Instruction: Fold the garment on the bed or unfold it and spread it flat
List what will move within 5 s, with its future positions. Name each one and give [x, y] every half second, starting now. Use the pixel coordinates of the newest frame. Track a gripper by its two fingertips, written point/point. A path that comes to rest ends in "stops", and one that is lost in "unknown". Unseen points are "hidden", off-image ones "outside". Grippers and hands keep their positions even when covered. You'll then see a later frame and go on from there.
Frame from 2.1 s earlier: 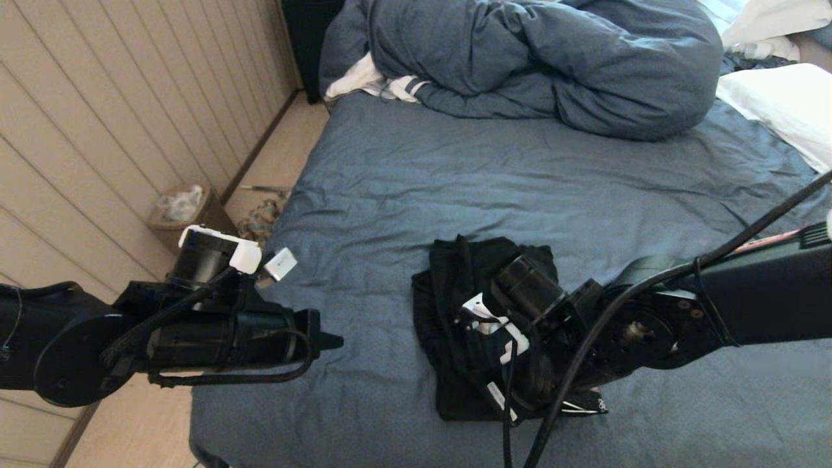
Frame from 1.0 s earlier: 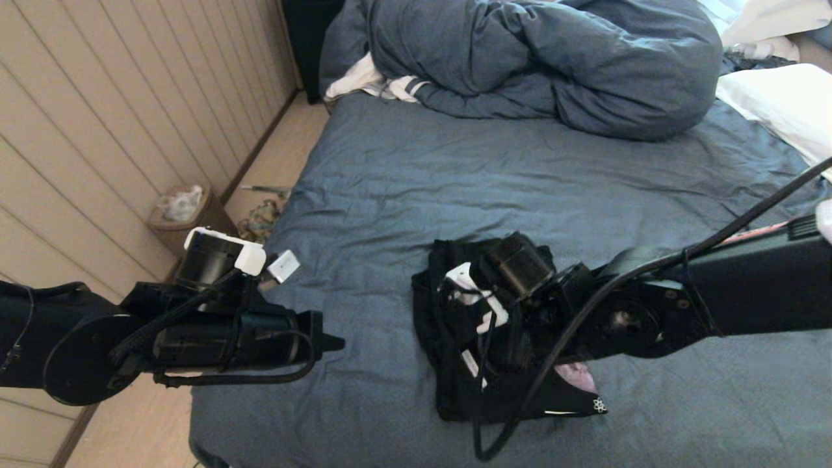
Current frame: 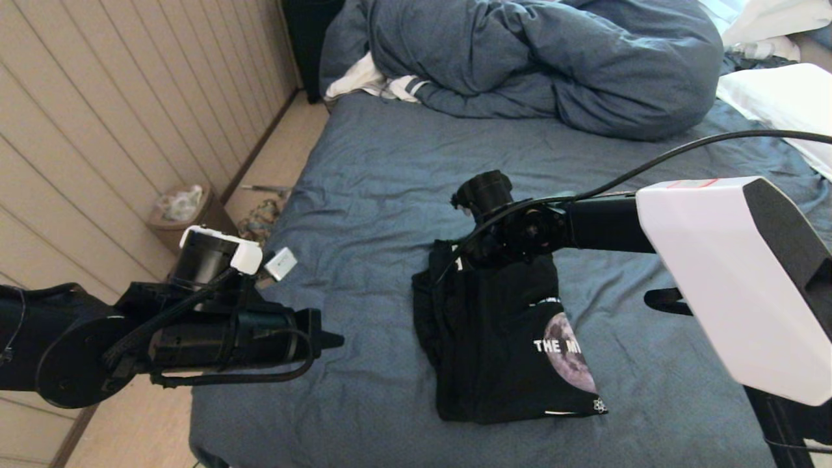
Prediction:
robot's left gripper: [340, 341]/[341, 340] [340, 340]/[341, 339] [340, 340]/[341, 340] [321, 304]/[322, 303] [195, 310]/[196, 310] outside outside outside outside outside outside
robot's right gripper: [466, 258]/[468, 258] [447, 275]/[448, 274] [432, 267]/[433, 267] [444, 211]/[445, 211] [605, 214]/[608, 213] outside outside outside outside outside outside

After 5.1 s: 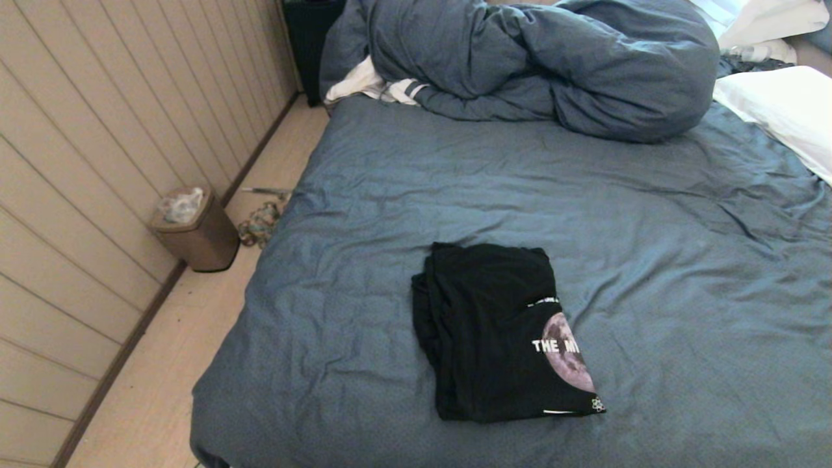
robot's left gripper: outside outside outside outside outside outside [196, 284]/[197, 284] [251, 306]/[252, 306] [254, 320]/[255, 320] [257, 327]/[258, 327] [257, 329]/[258, 328]
robot's right gripper: outside outside outside outside outside [795, 245]/[797, 245] [557, 247]/[559, 247] [453, 308]/[461, 304] [430, 336]/[463, 313] [424, 339]/[459, 314] [443, 331]/[445, 330]

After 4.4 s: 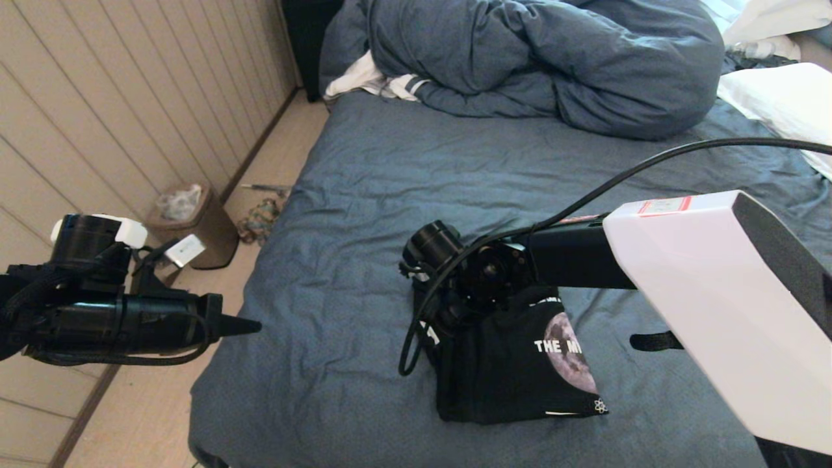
black printed T-shirt: [501, 333] [501, 333] [502, 329] [515, 312] [556, 306] [553, 306] [550, 307] [534, 310] [509, 323] [500, 329] [498, 330]
robot's left gripper: [257, 327]/[258, 326] [257, 329]/[258, 328] [258, 329]/[258, 329] [257, 331]/[258, 331] [257, 332]/[258, 332] [311, 290]/[312, 290] [412, 289]/[412, 289] [416, 293]/[417, 293] [341, 306]/[342, 306] [321, 323]/[322, 323] [320, 328]/[321, 328]
robot's right gripper: [422, 340]/[462, 311] [442, 331]/[445, 329] [461, 310]/[462, 309] [573, 263]/[575, 263] [651, 266]/[653, 266] [649, 267]/[651, 267] [635, 270]/[637, 269] [565, 248]/[567, 248] [474, 277]/[475, 276] [455, 323]/[457, 322] [451, 314]/[452, 313]

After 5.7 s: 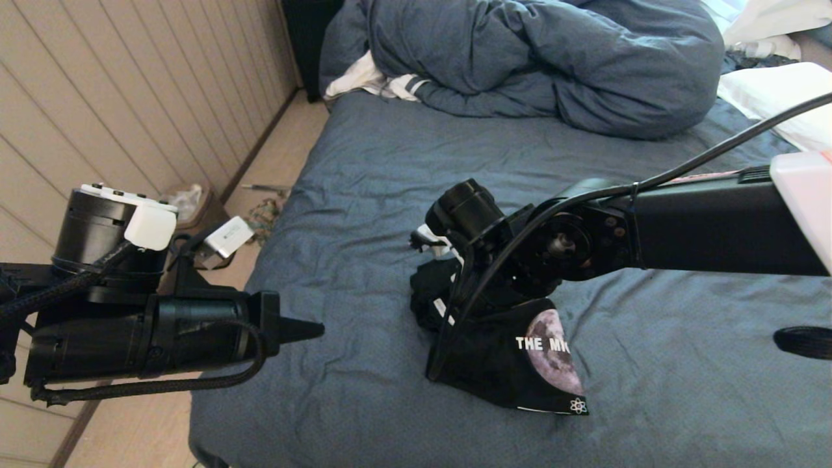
black printed T-shirt: [498, 330] [498, 330] [498, 330] [498, 330] [498, 330] [499, 327] [508, 318] [538, 304] [581, 307] [589, 320] [581, 322]
robot's right gripper: [441, 314]/[462, 299] [437, 370]/[477, 333] [417, 317]/[469, 285] [412, 308]/[465, 279] [430, 302]/[457, 287] [447, 277]/[449, 276] [523, 241]/[524, 240] [646, 220]/[648, 219] [741, 234]/[744, 234] [759, 287]/[761, 288] [734, 293]/[778, 297]

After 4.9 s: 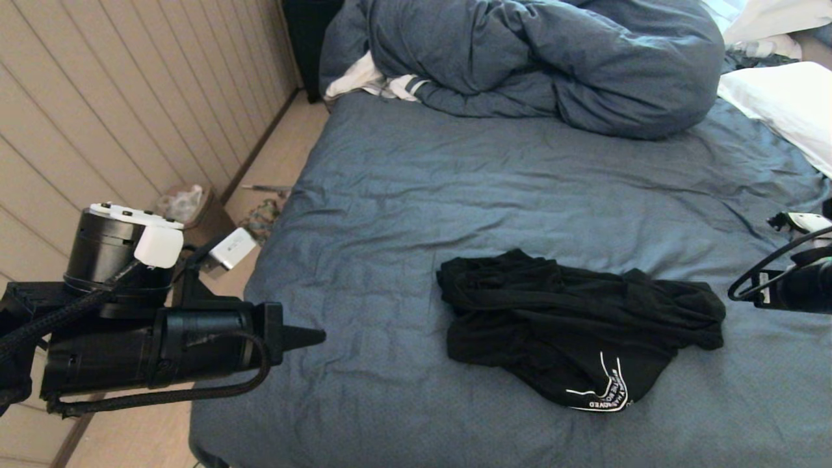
black printed T-shirt: [581, 322] [581, 322] [581, 322] [581, 322] [581, 322] [581, 322] [581, 323] [582, 325] [601, 344] stops
robot's left gripper: [321, 335]/[322, 335] [321, 325]/[322, 325] [330, 311]/[331, 311] [333, 313]/[334, 313] [325, 327]/[326, 326] [324, 328]/[325, 327] [322, 330]/[323, 330] [321, 328]/[322, 328] [319, 324]/[320, 324] [320, 324]/[321, 324] [323, 311]/[324, 310]
robot's right gripper: [736, 298]/[772, 300] [684, 273]/[736, 277] [626, 274]/[628, 274] [527, 290]/[538, 287] [471, 301]/[506, 288] [477, 313]/[503, 300] [500, 305]/[502, 304] [560, 318]/[562, 317] [712, 416]/[714, 414] outside outside/[783, 428]

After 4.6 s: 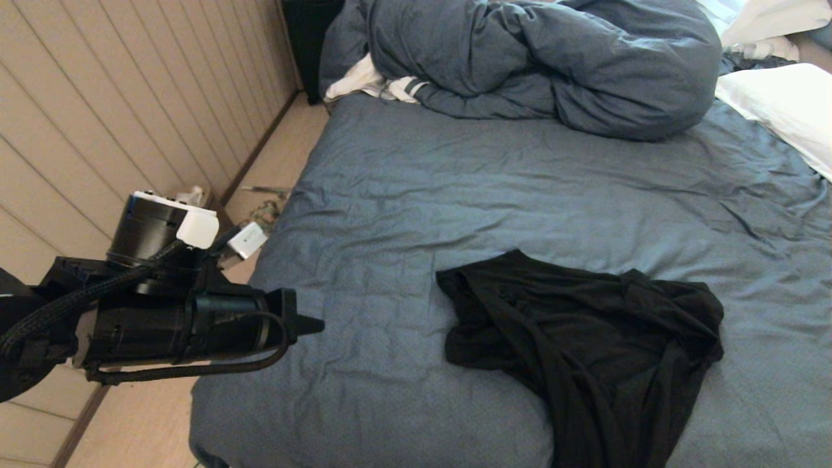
black printed T-shirt: [595, 347] [595, 347] [595, 347] [595, 347] [595, 347] [595, 347] [595, 347] [595, 347] [593, 348] [589, 353] [583, 361]
robot's left gripper: [320, 325]/[321, 325] [325, 299]/[326, 299] [368, 294]/[369, 293] [439, 291]/[457, 289] [469, 299]/[515, 299] [468, 310]/[523, 311] [461, 297]/[518, 297] [469, 288]/[498, 287] [479, 287]/[480, 287] [465, 347]/[466, 347] outside
robot's right gripper: outside [719, 435]/[758, 399] [609, 269]/[611, 269] [631, 252]/[632, 252] [648, 273]/[649, 274] [657, 274]/[658, 275] [653, 278]/[654, 278] [650, 279]/[651, 280] [655, 274]/[657, 274] [658, 269]/[659, 270] [651, 267]/[652, 267]

